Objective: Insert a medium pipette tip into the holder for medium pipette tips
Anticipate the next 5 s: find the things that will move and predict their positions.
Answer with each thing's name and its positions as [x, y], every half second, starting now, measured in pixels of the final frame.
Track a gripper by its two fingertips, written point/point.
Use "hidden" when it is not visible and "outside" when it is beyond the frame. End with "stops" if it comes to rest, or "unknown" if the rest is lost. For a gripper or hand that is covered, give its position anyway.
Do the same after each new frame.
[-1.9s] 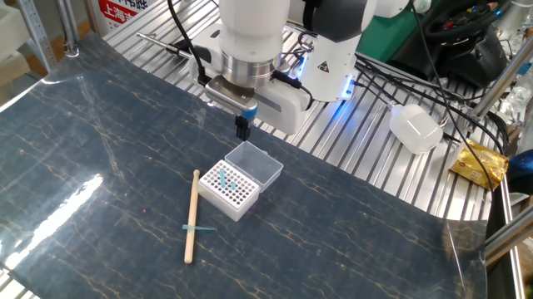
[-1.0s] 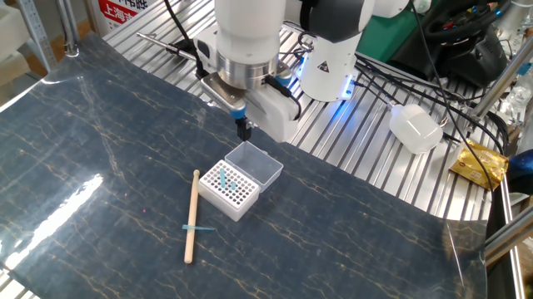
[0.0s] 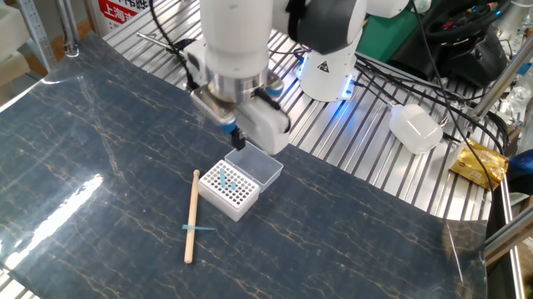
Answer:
gripper: [237, 149]/[237, 149] [228, 161]/[228, 161] [227, 162]/[227, 162] [227, 163]/[227, 163] [228, 162]/[228, 162] [228, 162]/[228, 162] [227, 163]/[227, 163] [221, 169]/[221, 169] [214, 177]/[214, 177] [208, 187]/[208, 187] [205, 194]/[205, 194]

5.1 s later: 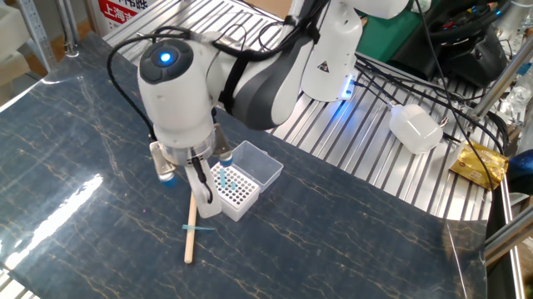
gripper: [204, 195]/[204, 195] [199, 199]/[199, 199] [192, 204]/[192, 204] [191, 206]/[191, 206] [187, 210]/[187, 210] [184, 214]/[184, 214] [183, 217]/[183, 217] [181, 220]/[181, 220] [181, 222]/[181, 222] stops

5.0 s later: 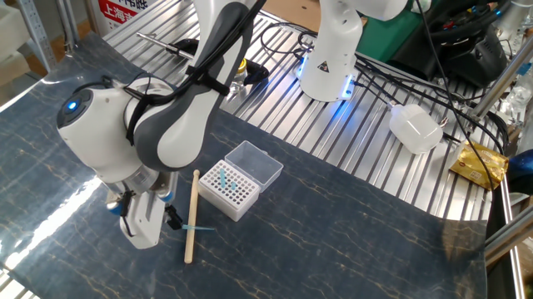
gripper: [179, 226]/[179, 226] [180, 226]/[180, 226] [180, 226]/[180, 226] [180, 226]/[180, 226] [180, 226]/[180, 226] [183, 210]/[178, 244] [185, 212]/[180, 246] [189, 214]/[184, 247] stops

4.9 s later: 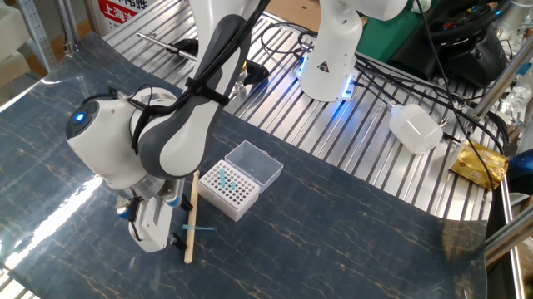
blue pipette tip: [198, 228] [198, 228] [198, 228] [199, 228] [199, 228] [199, 228] [199, 228] [196, 221] [194, 216] [189, 208] [186, 201]
gripper: [190, 212]/[186, 245] [190, 212]/[187, 245] [190, 211]/[187, 245] [190, 211]/[187, 245] [190, 211]/[187, 245] [190, 211]/[187, 245] [189, 224]/[188, 231] [186, 223]/[186, 224] [183, 215]/[183, 216] [179, 210]/[179, 211] [176, 202]/[176, 203]

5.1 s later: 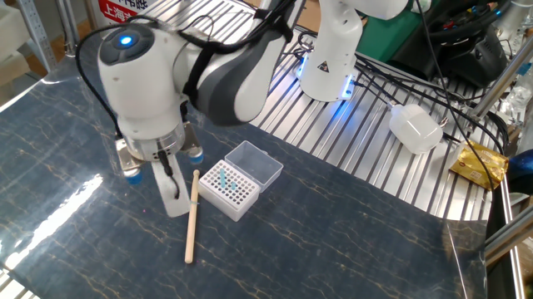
blue pipette tip: [185, 200] hidden [188, 196] [191, 194] [191, 194] [191, 193] [194, 190] [207, 180] [220, 179] [229, 179] [231, 181]
gripper: [175, 201]/[176, 202] [175, 198]/[176, 199] [176, 193]/[177, 194] [181, 190]/[182, 191] [181, 190]/[182, 191] [182, 189]/[183, 190] [183, 186]/[183, 187] [199, 176]/[199, 177] [212, 173]/[213, 174] [223, 173]/[224, 174] [227, 176]/[227, 177]

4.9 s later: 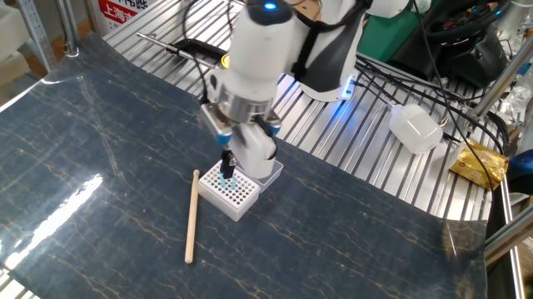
blue pipette tip: [231, 179] [232, 185] [232, 185] [232, 188] [232, 189] [233, 191] stops
gripper: [226, 175]/[227, 176] [228, 179]/[229, 180] [229, 180]/[229, 181] [229, 183]/[229, 184] [229, 184]/[229, 185] [229, 187]/[229, 188] stops

